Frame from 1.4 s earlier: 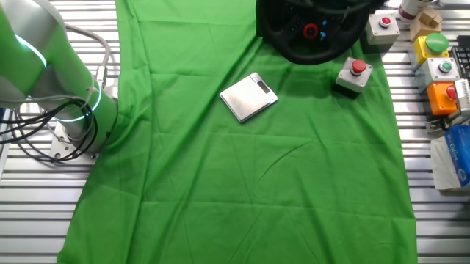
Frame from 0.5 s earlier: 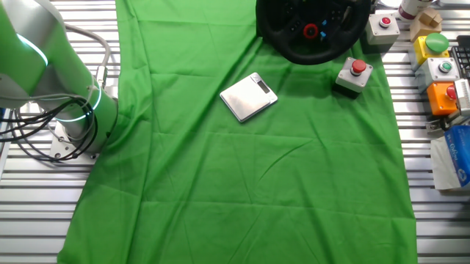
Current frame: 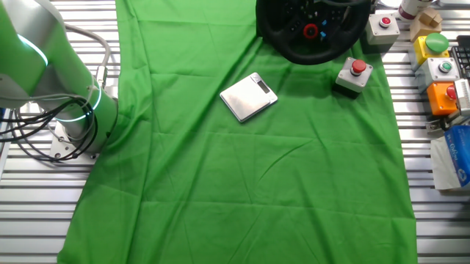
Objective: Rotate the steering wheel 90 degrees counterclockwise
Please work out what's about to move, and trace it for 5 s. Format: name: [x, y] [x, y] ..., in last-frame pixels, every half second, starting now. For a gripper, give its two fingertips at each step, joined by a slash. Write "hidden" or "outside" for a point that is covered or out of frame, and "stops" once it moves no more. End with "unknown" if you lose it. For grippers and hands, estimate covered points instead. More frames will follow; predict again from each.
gripper: outside/[302, 3] outside/[308, 17] outside/[306, 15] outside/[308, 15] outside/[308, 15] outside/[307, 15] outside/[304, 16] outside/[300, 17] outside/[299, 15] outside/[301, 15] outside/[304, 16]

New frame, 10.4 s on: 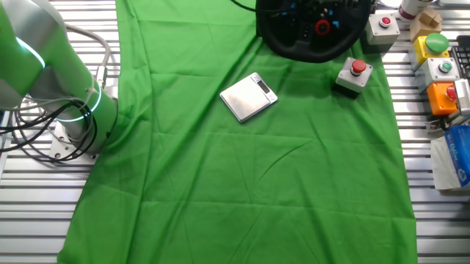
gripper: outside/[310, 10] outside/[309, 7] outside/[308, 11] outside/[300, 13] outside/[297, 16] [274, 4]/[295, 27] [274, 7]/[295, 29] [273, 2]/[295, 27] outside/[302, 18] outside/[310, 12] outside/[307, 8]

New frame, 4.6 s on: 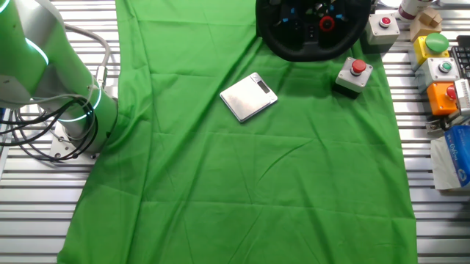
gripper: outside/[309, 11] outside/[303, 5] [301, 1]/[301, 1] [301, 1]/[301, 1] [300, 1]/[300, 1] [305, 22]/[305, 22] [313, 53]/[313, 53] [314, 52]/[314, 52] [313, 52]/[313, 52] [319, 77]/[319, 77] [327, 105]/[327, 105]

